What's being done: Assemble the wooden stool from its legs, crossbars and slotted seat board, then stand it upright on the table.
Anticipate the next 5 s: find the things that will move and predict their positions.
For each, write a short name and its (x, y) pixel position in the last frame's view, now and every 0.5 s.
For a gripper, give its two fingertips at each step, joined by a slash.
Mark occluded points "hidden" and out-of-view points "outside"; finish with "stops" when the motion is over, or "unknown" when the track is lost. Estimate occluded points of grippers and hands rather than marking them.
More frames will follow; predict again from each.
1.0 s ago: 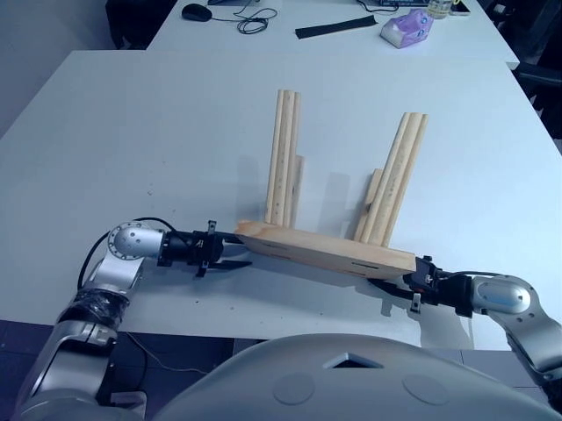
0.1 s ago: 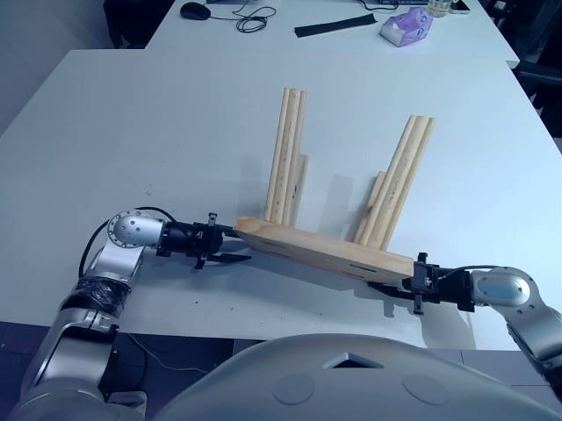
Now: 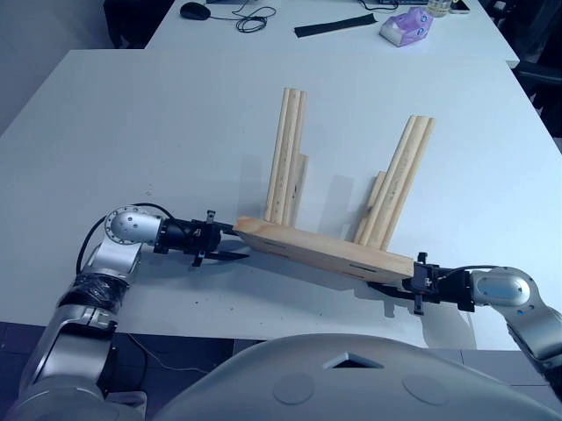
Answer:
wooden stool: (334, 201) (330, 199) (324, 194) (323, 197) (323, 196) (322, 202) (337, 211) (337, 198) (345, 155) (370, 145) (377, 145)
left gripper: (249, 255)/(249, 234) (241, 251)/(241, 229) (246, 252)/(246, 230) (255, 254)/(255, 236) (254, 252)/(254, 235) (252, 260)/(252, 244) (251, 277)/(250, 258) (239, 274)/(238, 257) (246, 221)/(244, 215) (250, 217)/(249, 210) (253, 197)/(244, 190)
right gripper: (367, 283)/(372, 264) (371, 280)/(375, 261) (366, 273)/(371, 254) (364, 277)/(369, 258) (363, 278)/(369, 259) (363, 282)/(369, 264) (390, 290)/(396, 271) (424, 272)/(427, 255) (447, 214)/(446, 205) (445, 213)/(440, 202) (422, 245)/(426, 233)

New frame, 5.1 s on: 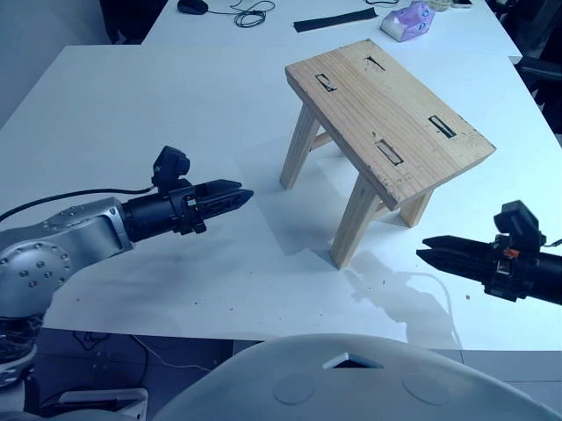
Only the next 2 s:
left gripper: (254, 192)/(242, 184) (244, 174)/(227, 168) (234, 156)/(211, 151) (231, 142)/(206, 141) (227, 134)/(201, 135)
right gripper: (416, 252)/(422, 240) (418, 205)/(433, 196) (420, 158)/(443, 153) (413, 147)/(437, 144) (406, 139)/(431, 137)

